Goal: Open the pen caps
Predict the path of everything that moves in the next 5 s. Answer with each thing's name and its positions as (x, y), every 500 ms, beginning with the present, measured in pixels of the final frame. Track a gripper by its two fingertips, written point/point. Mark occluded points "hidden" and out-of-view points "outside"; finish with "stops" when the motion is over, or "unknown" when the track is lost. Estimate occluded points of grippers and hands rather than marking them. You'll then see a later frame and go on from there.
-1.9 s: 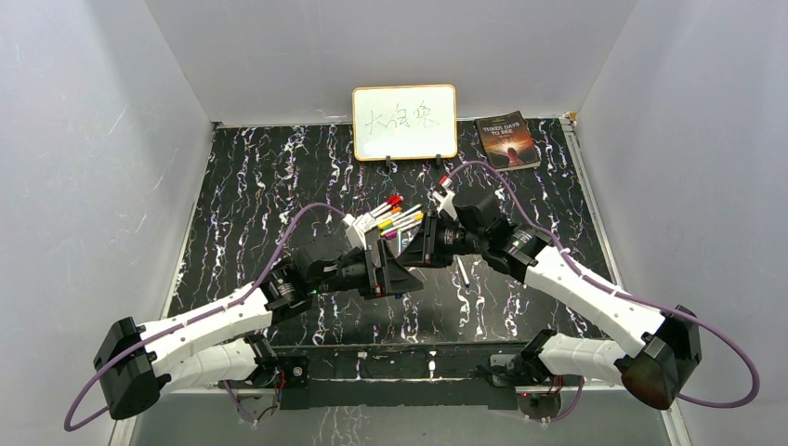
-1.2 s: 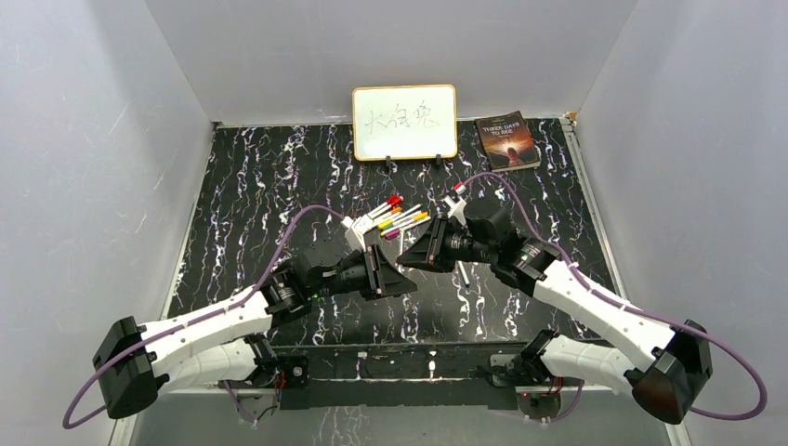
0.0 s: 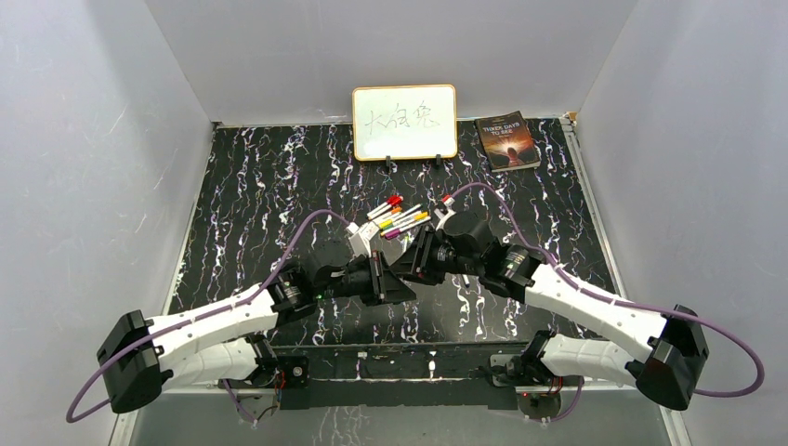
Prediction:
white pen body with blue tip: (401, 260) (401, 262) (401, 262) (408, 254) (424, 216) (443, 192) (460, 227) (460, 257) (456, 270) stops
robot's left gripper: (414, 295)/(415, 294) (413, 296)/(415, 295) (414, 298)/(416, 297) (419, 289)/(421, 289) (417, 332)/(419, 332) (405, 335)/(407, 334) (395, 336)/(397, 336) stops
robot's right gripper: (388, 271)/(394, 274) (389, 275)/(392, 277) (391, 275)/(395, 277) (396, 264)/(400, 266) (416, 207)/(420, 209) (434, 205)/(438, 206) (459, 243)/(464, 244) (455, 269)/(459, 268) stops

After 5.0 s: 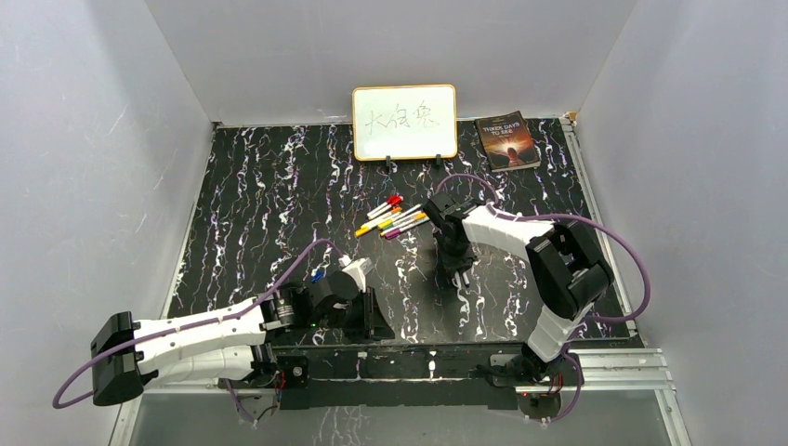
robot's left gripper: (391, 335)/(394, 334) (391, 334)/(394, 334) (371, 315)/(374, 315) (334, 292)/(337, 292) (325, 288)/(328, 288) (318, 280)/(322, 280) (315, 279)/(322, 279) (309, 275)/(324, 275) (298, 256)/(335, 253) (299, 259)/(336, 253) (303, 271)/(338, 266)
robot's right gripper: (454, 274)/(458, 273) (453, 272)/(460, 270) (443, 259)/(453, 257) (437, 250)/(449, 249) (435, 251)/(447, 250) (435, 251)/(447, 250) (435, 254)/(448, 253) (433, 255)/(447, 253) (424, 254)/(451, 253) (405, 239)/(428, 244) (404, 235)/(416, 242)

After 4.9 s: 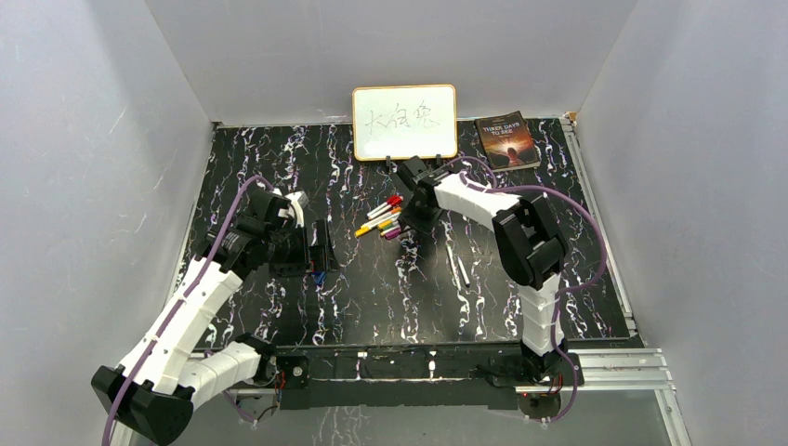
white pen with purple cap: (408, 228) (406, 227) (404, 225) (404, 223) (403, 222) (405, 224) (408, 228) (414, 235) (420, 241) (419, 246) (419, 251)
robot's left gripper: (303, 273)/(338, 267) (302, 277)/(337, 272) (301, 279)/(337, 275) (301, 283)/(337, 279) (302, 283)/(337, 280) (302, 283)/(337, 280) (302, 285)/(337, 281) (312, 286)/(344, 282) (344, 287)/(367, 278) (403, 305)/(428, 304) (419, 292)/(444, 292)
robot's right gripper: (406, 230)/(415, 237) (415, 225)/(421, 231) (413, 222)/(420, 229) (408, 220)/(415, 227) (405, 219)/(411, 225) (409, 222)/(414, 227) (413, 228)/(415, 230) (422, 235)/(425, 236) (409, 236)/(413, 236) (422, 254)/(425, 254) (416, 263)/(418, 264)

